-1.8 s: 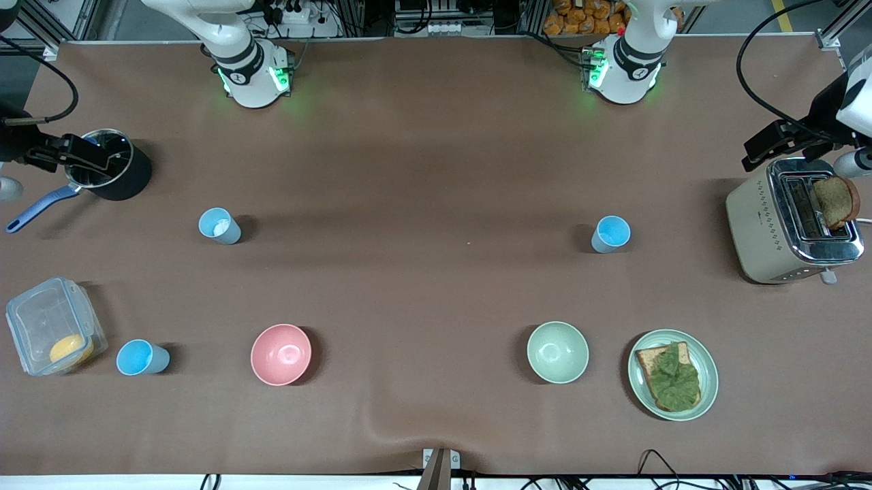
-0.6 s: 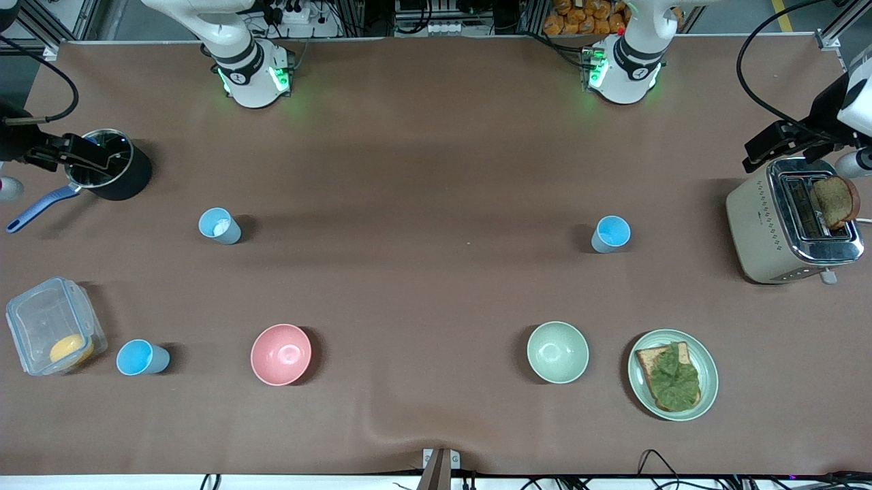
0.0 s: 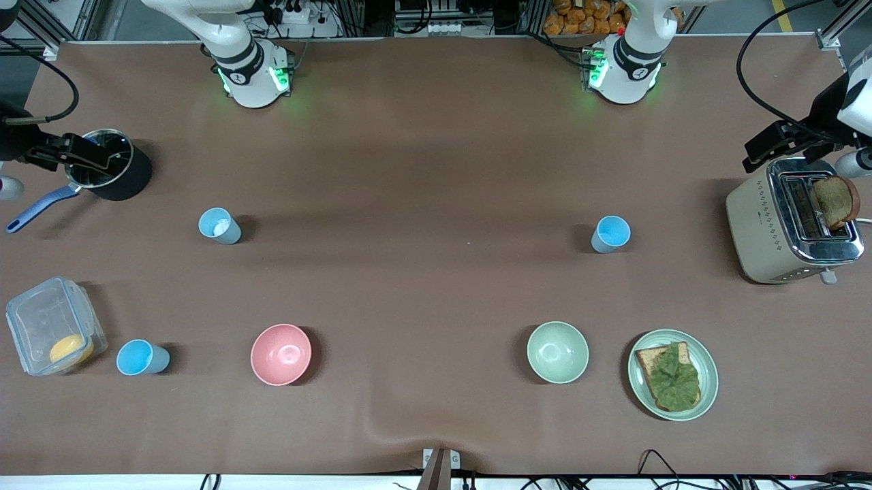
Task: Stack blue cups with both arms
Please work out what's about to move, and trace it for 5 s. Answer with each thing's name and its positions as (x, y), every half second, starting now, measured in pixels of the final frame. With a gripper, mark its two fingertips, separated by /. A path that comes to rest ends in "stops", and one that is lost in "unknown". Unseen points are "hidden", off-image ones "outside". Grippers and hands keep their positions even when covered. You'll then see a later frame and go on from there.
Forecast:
light blue cup: (219, 226) (219, 226) (219, 226) (219, 226) (219, 226) (219, 226) (219, 226) (219, 226) (221, 224) (229, 221) (268, 223)
robot's right gripper: (59, 166)/(113, 170) (58, 166)/(112, 169) (58, 166)/(111, 170) (63, 168)/(115, 172) (91, 204)/(137, 208) (133, 225)/(172, 225) (160, 227)/(196, 226) (173, 224)/(207, 223) (202, 220)/(217, 220) (203, 215)/(204, 216) (263, 219)/(265, 220)

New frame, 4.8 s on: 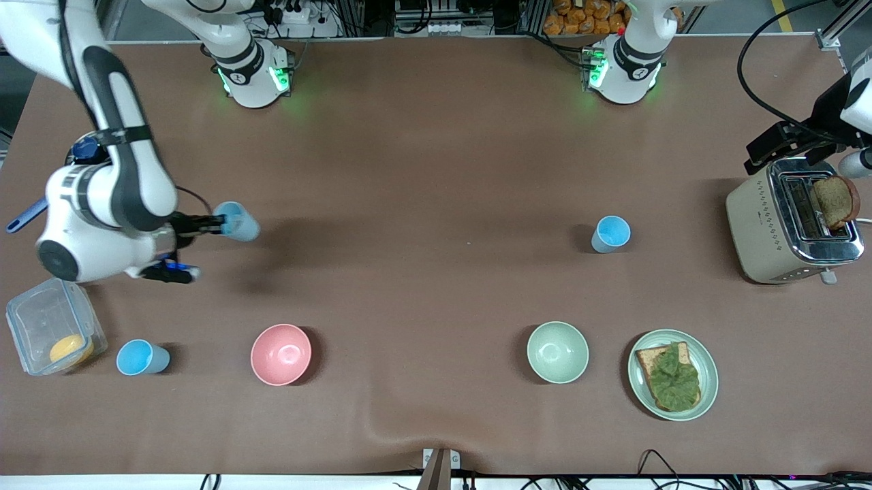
light blue cup: (237, 222) (313, 224) (388, 226) (444, 227) stops
robot's left gripper: (750, 170)/(805, 161) (750, 170)/(806, 161) (750, 170)/(806, 161) (750, 170)/(806, 161) (750, 170)/(806, 161) (750, 170)/(806, 161) (746, 171)/(802, 162) (733, 186)/(789, 180) (714, 200)/(768, 195) (666, 220)/(714, 217) (629, 234)/(672, 234)
robot's right gripper: (220, 217)/(221, 217) (329, 217)/(330, 217) (405, 219)/(406, 219) (434, 220)/(435, 220) (434, 221)/(436, 222) (427, 227)/(449, 232) (344, 235)/(380, 248) (240, 254)/(280, 263) (176, 256)/(218, 262) (114, 219)/(161, 228) (56, 158)/(110, 161)

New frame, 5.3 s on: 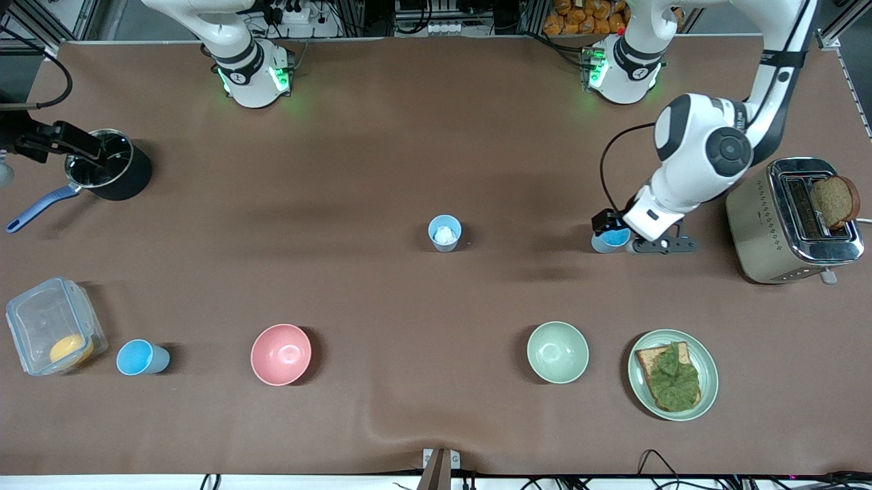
light blue cup: (610, 234) (610, 234) (610, 234) (610, 234) (615, 235) (607, 228) (524, 213) (454, 206) (445, 214) (444, 221) (444, 221)
robot's left gripper: (597, 233)/(635, 232) (574, 227)/(610, 227) (579, 227)/(604, 227) (596, 233)/(608, 233) (604, 238)/(605, 238) (593, 219)/(594, 219) (509, 202)/(510, 202) (444, 194)/(445, 194) (435, 205)/(436, 205) (432, 212)/(433, 212) (429, 211)/(430, 211)

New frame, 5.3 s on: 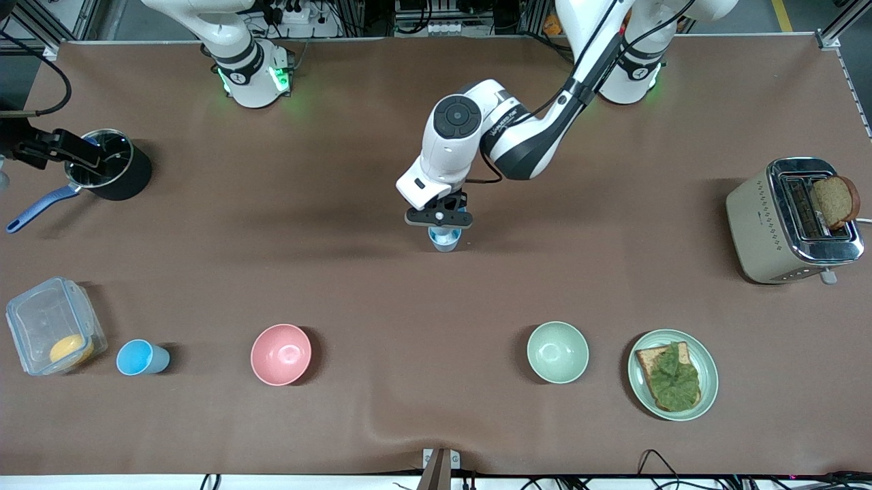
robot's left gripper: (430, 212)/(431, 212) (430, 216)/(437, 216) (450, 241)/(480, 240) (622, 228)/(671, 224) (745, 180)/(799, 176) (751, 162)/(805, 155) (765, 195)/(820, 187) stops

